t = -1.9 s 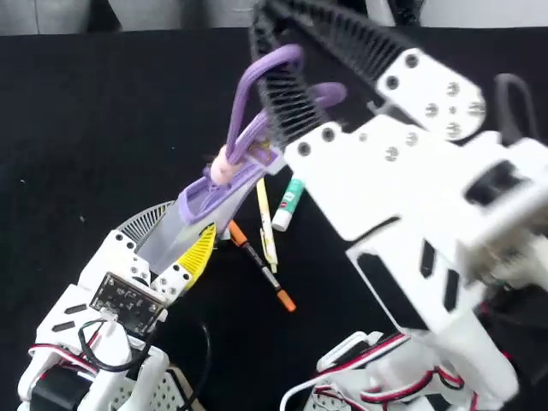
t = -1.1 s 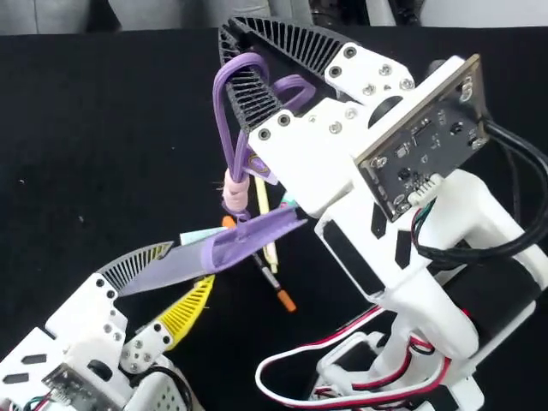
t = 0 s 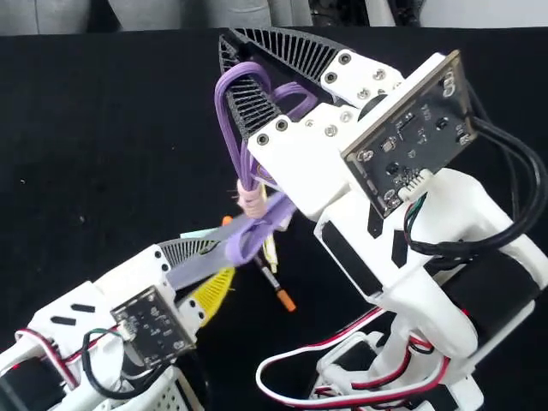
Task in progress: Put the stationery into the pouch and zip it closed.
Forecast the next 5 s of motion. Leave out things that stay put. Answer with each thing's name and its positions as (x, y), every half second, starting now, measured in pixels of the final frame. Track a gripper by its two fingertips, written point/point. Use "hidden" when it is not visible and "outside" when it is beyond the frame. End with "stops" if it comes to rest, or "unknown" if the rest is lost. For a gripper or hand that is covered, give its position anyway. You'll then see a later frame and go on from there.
purple mesh zipper pouch: (230, 244) (205, 250) (142, 243) (137, 255) (149, 254) (200, 262) (298, 281) (338, 300) (370, 253) (360, 223) (361, 226)
left gripper: (218, 241)/(235, 265) (185, 265)/(197, 290) (126, 267)/(140, 296) (108, 288)/(125, 314) (120, 282)/(138, 308) (144, 274)/(173, 300) (140, 283)/(193, 335) (159, 277)/(206, 327) (162, 230)/(204, 257) (171, 213)/(146, 219) (188, 204)/(164, 202)
right gripper: (222, 35)/(231, 28) (239, 30)/(249, 23) (316, 7)/(330, 1) (356, 0)/(371, 0) (369, 2)/(384, 0) (381, 1)/(397, 0) (396, 0)/(413, 0) (503, 3)/(522, 0) (509, 15)/(527, 9) (510, 24)/(527, 19) (515, 53)/(529, 50)

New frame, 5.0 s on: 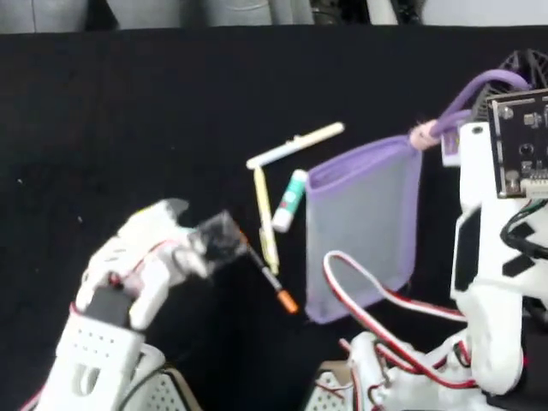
yellow pen: (266, 220) (266, 220) (266, 220) (266, 220) (253, 203) (239, 186) (226, 169) (243, 160) (260, 151) (278, 145) (296, 142)
left gripper: (188, 204)/(164, 202) (244, 182)/(268, 175) (253, 178)/(274, 170) (259, 180)/(281, 173) (242, 158)/(261, 152) (225, 136)/(241, 131) (208, 115)/(222, 110) (228, 107)/(246, 108) (247, 100)/(270, 107) (266, 93)/(290, 102) (285, 88)/(308, 96)
right gripper: (515, 53)/(529, 50) (512, 59)/(526, 57) (507, 68)/(521, 65) (509, 76)/(524, 74) (508, 83)/(522, 81) (506, 90)/(519, 88) (504, 97)/(517, 95) (480, 119)/(493, 116) (456, 142)/(468, 138) (438, 156)/(451, 151) (425, 165)/(438, 160)

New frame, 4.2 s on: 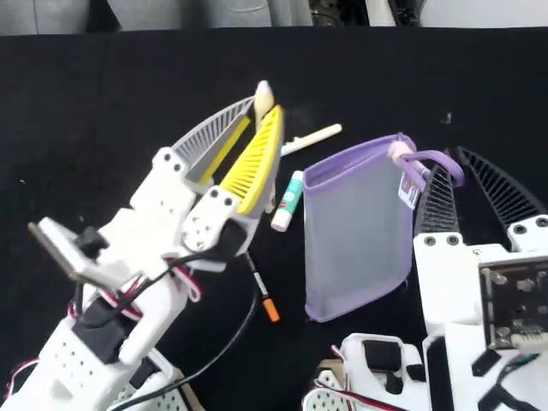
purple mesh zipper pouch: (359, 226) (360, 228) (361, 230) (362, 232) (363, 235) (360, 237) (348, 240) (342, 230) (340, 226) stops
yellow pen: (267, 147) (285, 144) (303, 141) (320, 135) (329, 136) (328, 196) (337, 249) (343, 250) stops
left gripper: (255, 97)/(279, 106) (274, 91)/(297, 100) (292, 86)/(316, 94) (308, 79)/(333, 87) (317, 82)/(341, 90) (325, 144)/(345, 152) (326, 189)/(348, 202) (250, 135)/(285, 143) (170, 126)/(205, 125) (205, 188)/(233, 180) (218, 216)/(243, 207)
right gripper: (446, 151)/(458, 146) (433, 160)/(446, 155) (420, 168)/(433, 163) (410, 179)/(424, 173) (415, 193)/(429, 186) (417, 192)/(429, 186) (422, 189)/(434, 185) (441, 186)/(452, 183) (450, 184)/(462, 182) stops

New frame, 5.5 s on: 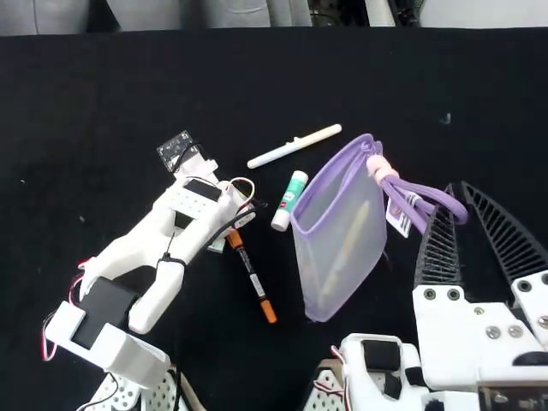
orange and black marker: (250, 271) (253, 271) (247, 273) (247, 273) (240, 225) (241, 167) (262, 151) (289, 153) (311, 182) (329, 229) (339, 256)
left gripper: (218, 222)/(242, 212) (220, 223)/(242, 213) (216, 228)/(235, 220) (218, 229)/(232, 222) (205, 183)/(219, 176) (189, 97)/(203, 87) (210, 72)/(228, 66) (256, 92)/(277, 94) (270, 109)/(300, 119) (262, 123)/(304, 143) (192, 93)/(235, 99)

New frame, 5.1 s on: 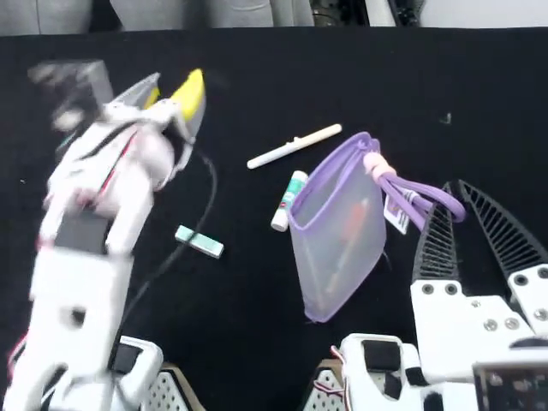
purple mesh zipper pouch: (338, 225) (335, 223) (335, 223) (329, 220) stops
cream and pale blue pen: (295, 146) (295, 146) (295, 146) (295, 146) hidden hidden hidden (290, 50) (216, 44) (150, 85) (148, 96)
left gripper: (159, 74)/(200, 70) (231, 144)/(258, 152) (277, 141)/(302, 155) (280, 142)/(297, 159) (278, 145)/(288, 159) (280, 128)/(290, 139) (286, 97)/(299, 108) (276, 67)/(294, 76) (203, 42)/(232, 43) (139, 96)/(171, 96) (144, 118)/(174, 118)
right gripper: (447, 182)/(459, 180) (444, 179)/(455, 176) (444, 182)/(456, 179) (435, 174)/(446, 171) (432, 171)/(444, 169) (433, 173)/(444, 171) (434, 176)/(445, 174) stops

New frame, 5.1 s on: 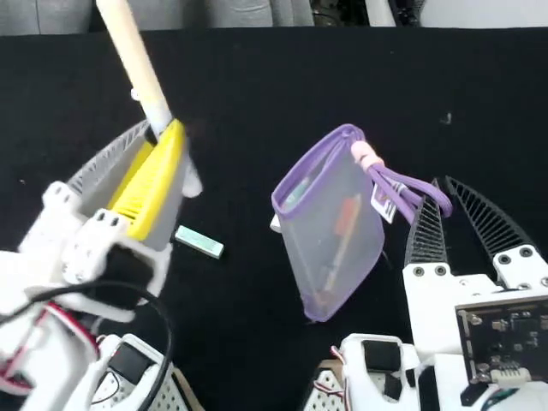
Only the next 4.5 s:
purple mesh zipper pouch: (330, 220) (330, 220) (332, 221) (333, 221) (334, 223) (337, 225) (330, 221) (331, 222) (337, 225) (343, 229)
orange and black marker: (334, 252) (334, 252) (335, 252) (337, 253) (337, 253) (338, 254) (337, 252) (337, 252) (341, 254) (345, 256)
cream and pale blue pen: (151, 96) (294, 141) (298, 135) (296, 139) (309, 156) (326, 171) (329, 242) (329, 243) (333, 245) (337, 248)
left gripper: (148, 120)/(178, 120) (284, 157)/(306, 166) (289, 149)/(310, 158) (287, 152)/(307, 160) (291, 167)/(314, 177) (295, 179)/(325, 193) (267, 159)/(305, 174) (145, 142)/(181, 137) (172, 185)/(202, 182) (242, 183)/(272, 189)
right gripper: (435, 179)/(446, 176) (435, 179)/(446, 176) (435, 179)/(446, 176) (435, 179)/(446, 176) (435, 179)/(446, 176) (435, 179)/(446, 176) (435, 179)/(446, 176) (449, 180)/(461, 178) (483, 193)/(496, 193) (502, 211)/(515, 212)

